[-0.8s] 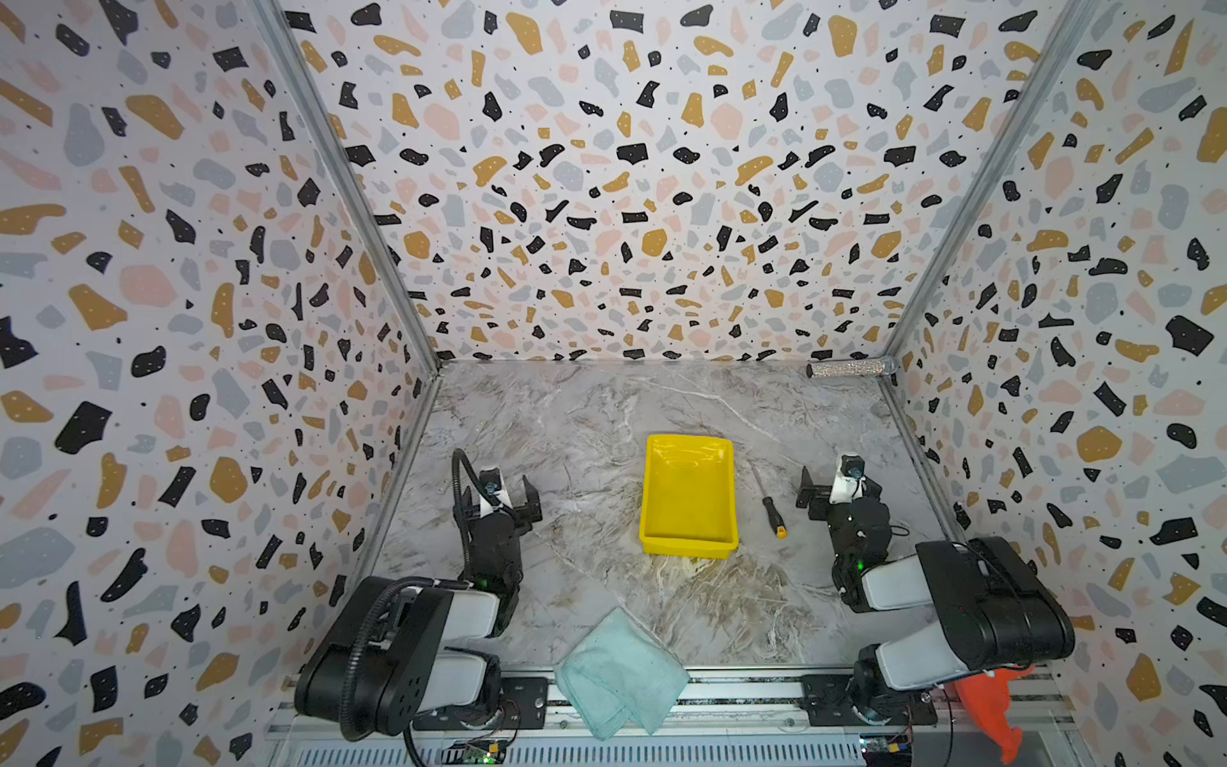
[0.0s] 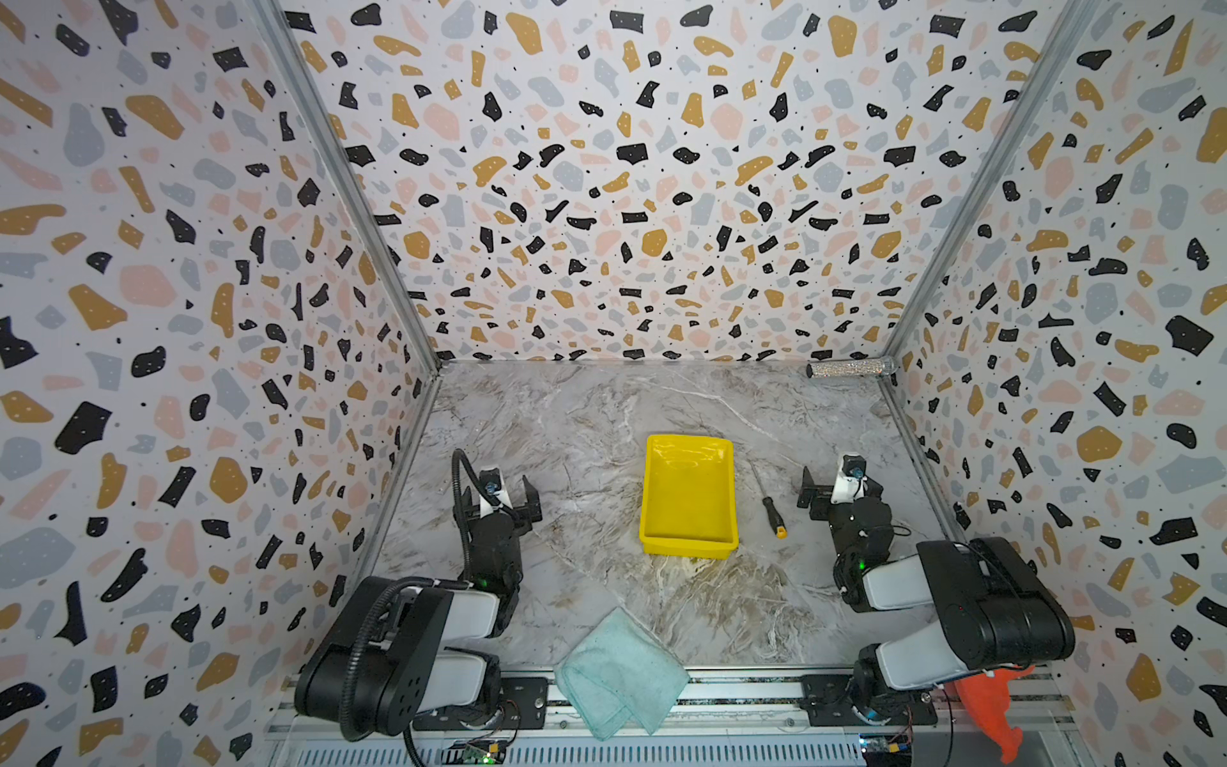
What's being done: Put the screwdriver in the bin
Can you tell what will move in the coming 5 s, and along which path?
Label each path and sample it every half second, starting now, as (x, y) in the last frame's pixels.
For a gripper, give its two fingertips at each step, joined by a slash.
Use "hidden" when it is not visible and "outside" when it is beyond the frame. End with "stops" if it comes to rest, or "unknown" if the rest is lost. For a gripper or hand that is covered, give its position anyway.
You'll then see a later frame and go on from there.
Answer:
screwdriver with black and yellow handle: (771, 508) (771, 508) (771, 508) (771, 508) (771, 508) (771, 508) (771, 508) (771, 508) (774, 512) (750, 468) (694, 489)
left gripper: (466, 485)/(525, 477) (466, 485)/(525, 477) (457, 475)/(515, 457) (468, 496)/(535, 475) (474, 518)/(537, 496) (451, 535)/(511, 500) stops
right gripper: (805, 466)/(865, 474) (805, 466)/(865, 474) (814, 452)/(878, 465) (815, 489)/(873, 504) (782, 504)/(824, 513) (765, 502)/(800, 506) (767, 512)/(791, 511) (764, 512)/(782, 510) (767, 516)/(782, 514) (742, 479)/(757, 478) (686, 497)/(701, 497)

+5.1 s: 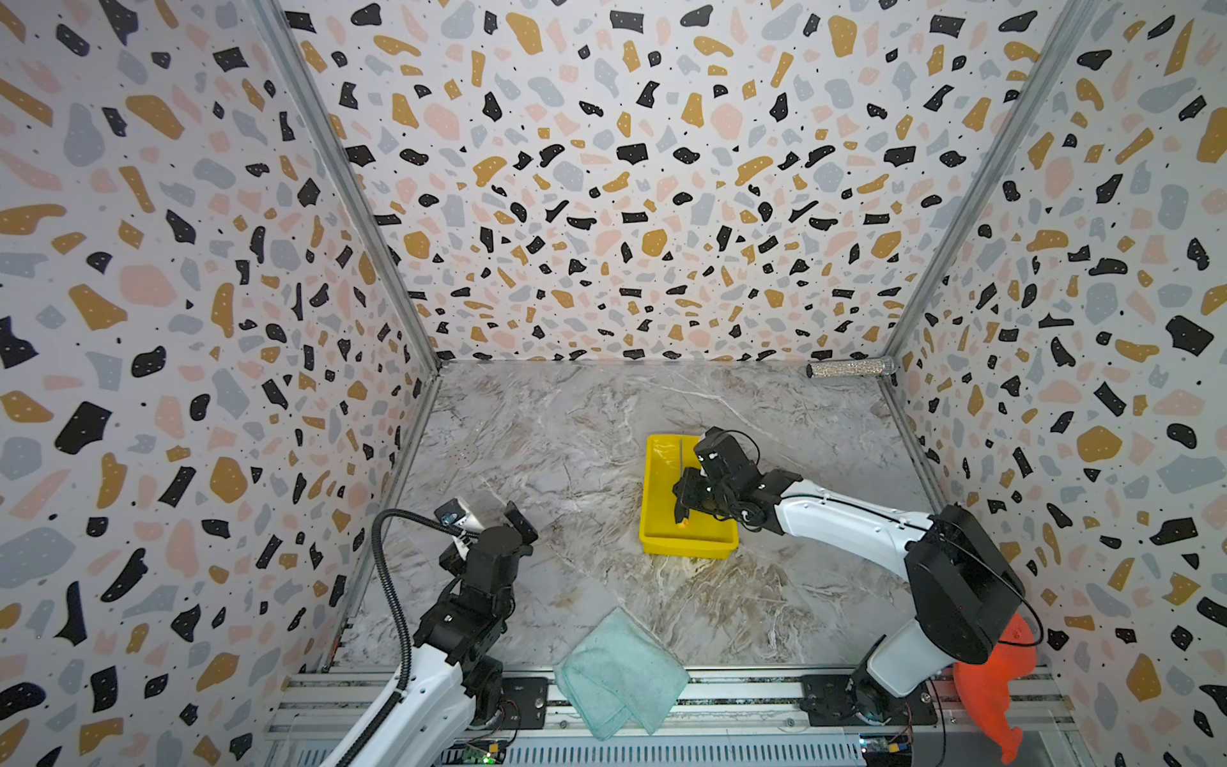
left gripper: (451, 543)/(510, 502) (451, 543)/(510, 502) (453, 543)/(510, 502) (453, 543)/(510, 502) (454, 541)/(513, 502) (456, 541)/(515, 501) (456, 541)/(516, 500) (457, 541)/(516, 501) (461, 542)/(520, 506) (449, 508)/(507, 478) (444, 497)/(502, 475)
right gripper: (675, 500)/(690, 500) (667, 506)/(683, 506) (665, 506)/(681, 504) (667, 506)/(686, 504) (715, 418)/(751, 416) (786, 463)/(834, 462) (799, 458)/(849, 458) (807, 470)/(859, 475) stops

